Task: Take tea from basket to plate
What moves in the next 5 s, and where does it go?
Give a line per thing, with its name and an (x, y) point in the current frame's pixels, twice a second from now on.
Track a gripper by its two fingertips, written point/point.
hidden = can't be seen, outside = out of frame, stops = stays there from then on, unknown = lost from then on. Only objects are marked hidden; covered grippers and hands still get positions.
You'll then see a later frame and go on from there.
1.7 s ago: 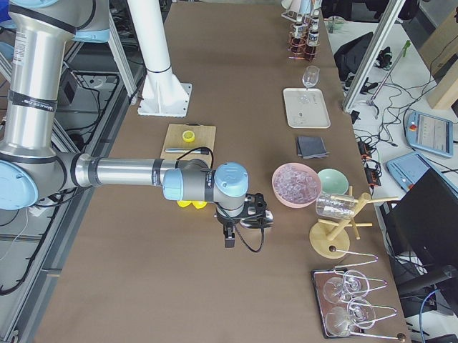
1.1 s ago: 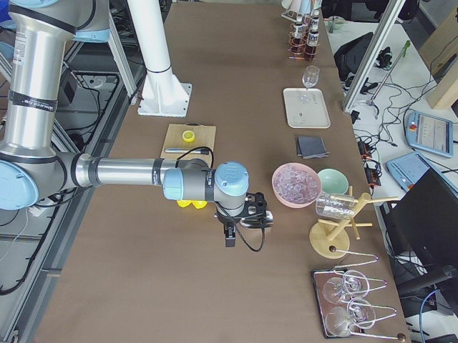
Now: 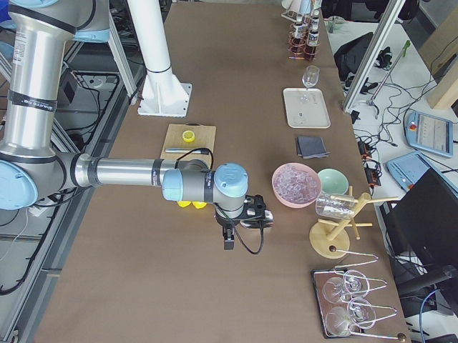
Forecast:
copper wire basket: (303, 41) (303, 41) (303, 41) (303, 41) (303, 41) (303, 41) (303, 41) (303, 41) (303, 40) (298, 33) (291, 24)
tea bottle with white cap: (312, 42) (312, 42) (312, 42) (312, 42) (312, 42) (312, 42) (312, 42) (312, 41) (312, 40) (307, 33) (300, 25)
tea bottle with white cap: (296, 35) (296, 35) (296, 35) (296, 35) (296, 35) (296, 35) (296, 35) (296, 34) (296, 34) (291, 27) (283, 19)
tea bottle with white cap: (311, 29) (311, 29) (311, 29) (311, 29) (311, 29) (311, 29) (311, 29) (311, 28) (311, 28) (305, 22) (296, 13)
robot's left gripper: outside outside outside outside outside/(298, 2) outside/(302, 3) (318, 2)/(303, 5) (317, 4)/(304, 7) (313, 6)/(309, 7) outside outside
robot's right gripper: (227, 220)/(228, 244) (228, 221)/(229, 246) (228, 223)/(229, 248) (228, 223)/(230, 247) (229, 221)/(231, 246) (229, 221)/(231, 245) (229, 220)/(232, 245) (231, 219)/(234, 243) (234, 217)/(237, 241) stops

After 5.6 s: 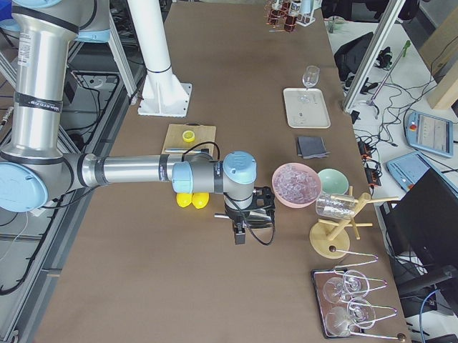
copper wire basket: (282, 14) (273, 24) (265, 38) (257, 52) (249, 66) (243, 76) (241, 83) (243, 87) (244, 90) stops
tea bottle with white cap: (292, 14) (282, 26) (274, 40) (266, 55) (259, 70) (253, 80) (251, 86) (253, 91) (254, 95) stops
tea bottle with white cap: (275, 9) (267, 18) (259, 31) (250, 46) (242, 61) (235, 71) (233, 78) (235, 82) (236, 85) stops
tea bottle with white cap: (286, 4) (281, 12) (274, 24) (265, 38) (256, 53) (250, 62) (248, 69) (251, 72) (252, 75) stops
robot's left gripper: outside outside (276, 3)/(272, 4) (267, 22)/(263, 22) (256, 30)/(252, 30) (245, 40)/(241, 40) (242, 45)/(238, 44) (245, 50)/(241, 50) (247, 54)/(243, 54) stops
robot's right gripper: (235, 217)/(238, 241) (235, 217)/(238, 241) (235, 217)/(238, 241) (234, 218)/(237, 242) (234, 218)/(237, 242) (236, 215)/(240, 239) (249, 205)/(253, 227) (265, 183)/(270, 204) (275, 164)/(279, 183) (282, 142)/(285, 159) (285, 124)/(285, 140)

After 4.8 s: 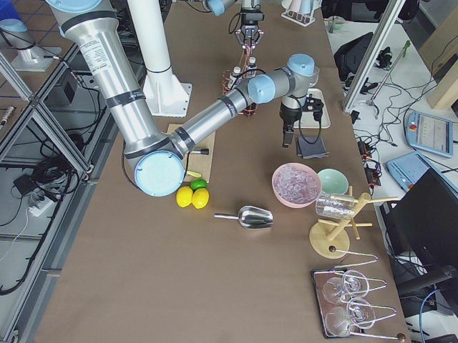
copper wire basket: (241, 91) (241, 91) (241, 91) (241, 91) (241, 91) (241, 91) (241, 91) (241, 91) (241, 91) (243, 91) (250, 85)
tea bottle with white cap: (251, 97) (251, 97) (251, 97) (251, 97) (251, 96) (251, 96) (251, 96) (252, 94) (254, 87) (260, 69) (282, 80)
tea bottle with white cap: (234, 86) (234, 86) (234, 86) (234, 86) (234, 86) (234, 86) (234, 86) (234, 86) (234, 86) (235, 85) (241, 78)
tea bottle with white cap: (250, 76) (250, 76) (250, 76) (250, 76) (250, 76) (250, 76) (250, 76) (250, 76) (250, 75) (250, 74) (255, 69)
robot's right gripper: (285, 131)/(285, 147) (283, 117)/(283, 133) (277, 107)/(278, 123) (267, 91)/(262, 106) (264, 75)/(258, 88) (260, 75)/(255, 87) (257, 76)/(253, 86) (255, 79)/(254, 84) (255, 70)/(253, 74) (262, 49)/(259, 53) (289, 49)/(287, 54)

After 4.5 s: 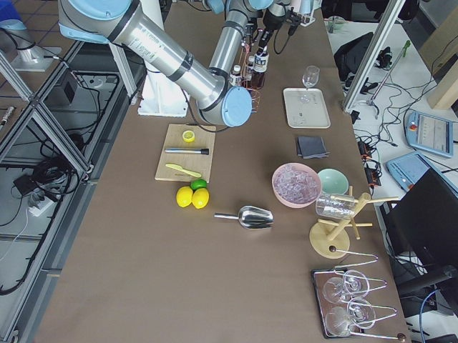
copper wire basket: (243, 91) (250, 84) (257, 78) (256, 53) (266, 37) (279, 27) (286, 24) (293, 23) (299, 27) (299, 30) (299, 33)
tea bottle with white cap: (260, 69) (283, 80) (307, 92) (311, 101) (310, 103) (309, 104) stops
tea bottle with white cap: (235, 85) (241, 78) (247, 71) (252, 47) (262, 32) (272, 21) (279, 19) (286, 19) (293, 23) (294, 26) (293, 29)
tea bottle with white cap: (250, 74) (255, 69) (261, 63) (264, 42) (272, 27) (282, 17) (290, 16) (298, 17) (305, 19) (306, 22) (306, 25)
robot's left gripper: (247, 55)/(243, 54) (249, 53)/(244, 53) (255, 37)/(251, 37) (264, 16)/(260, 16) outside outside outside outside outside outside outside
robot's right gripper: (263, 48)/(260, 53) (291, 50)/(289, 54) (313, 73)/(312, 78) (316, 84)/(315, 89) (313, 87)/(313, 92) (312, 86)/(312, 91) (312, 86)/(311, 91) (313, 79)/(313, 92) (309, 83)/(309, 98) (301, 96)/(301, 112) (281, 127)/(282, 144)

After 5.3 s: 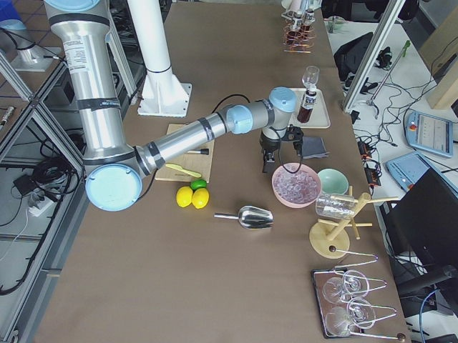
robot's left gripper: outside outside outside/(304, 1) (308, 1)/(304, 2) outside/(301, 2) outside/(298, 2) outside outside outside outside outside
robot's right gripper: (262, 155)/(264, 174) (237, 199)/(238, 222) (234, 216)/(232, 241) (232, 220)/(228, 246) (229, 222)/(225, 247) stops

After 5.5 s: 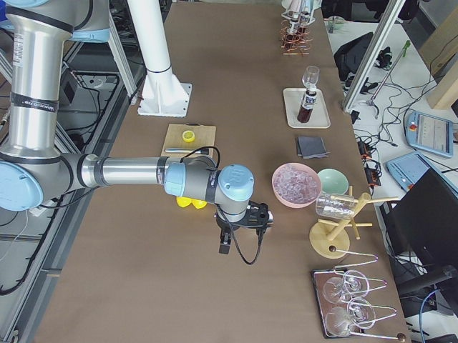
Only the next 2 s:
robot's left gripper: outside outside/(255, 4) outside/(251, 5) stops

